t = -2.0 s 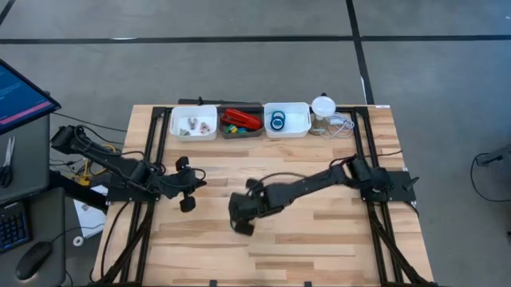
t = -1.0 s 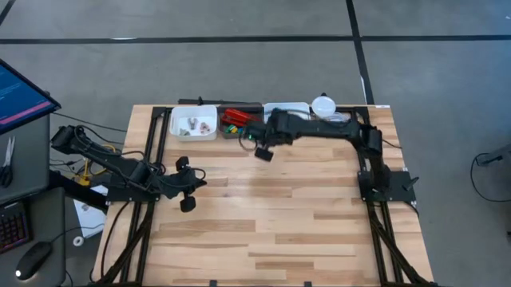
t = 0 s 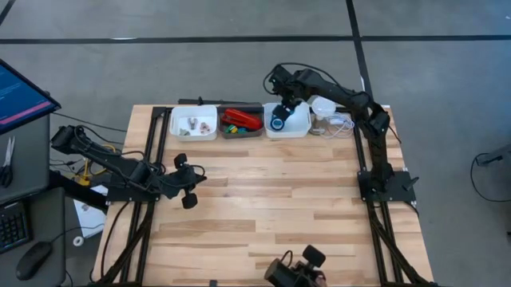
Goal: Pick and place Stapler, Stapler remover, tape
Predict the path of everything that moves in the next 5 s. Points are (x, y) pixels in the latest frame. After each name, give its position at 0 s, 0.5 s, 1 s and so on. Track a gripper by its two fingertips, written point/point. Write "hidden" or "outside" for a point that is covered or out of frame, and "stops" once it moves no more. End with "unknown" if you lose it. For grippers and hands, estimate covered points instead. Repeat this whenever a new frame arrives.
robot's left gripper: (207, 178)/(207, 178) (207, 178)/(207, 178) (207, 178)/(207, 178) (207, 177)/(207, 178) (207, 174)/(207, 174) (205, 168)/(205, 168) (196, 167)/(196, 167) (191, 167)/(191, 167) stops
robot's right gripper: (290, 104)/(290, 103) (291, 111)/(292, 111) (283, 113)/(288, 105) (277, 119)/(277, 119) (261, 122)/(261, 122) (271, 133)/(271, 133) (289, 147)/(289, 147) (309, 152)/(309, 152) (323, 154)/(323, 154) (325, 161)/(325, 161) (333, 153)/(333, 153)

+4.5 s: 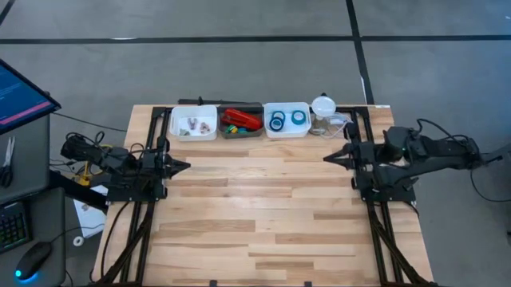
robot's right gripper: (325, 160)/(325, 160) (334, 152)/(334, 152) (346, 154)/(346, 154) (345, 148)/(345, 148) (330, 149)/(330, 149) (326, 150)/(326, 150) (325, 152)/(325, 152) (323, 156)/(323, 156) (320, 163)/(320, 163) stops

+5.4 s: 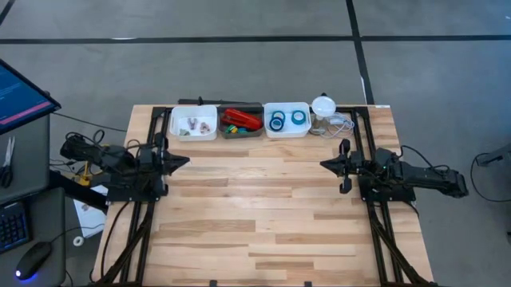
robot's left gripper: (190, 160)/(190, 160) (184, 159)/(184, 159) (183, 160)/(183, 160) (167, 162)/(167, 162) (173, 166)/(173, 166) (189, 172)/(189, 172) (197, 175)/(197, 175) (200, 178)/(200, 178) stops

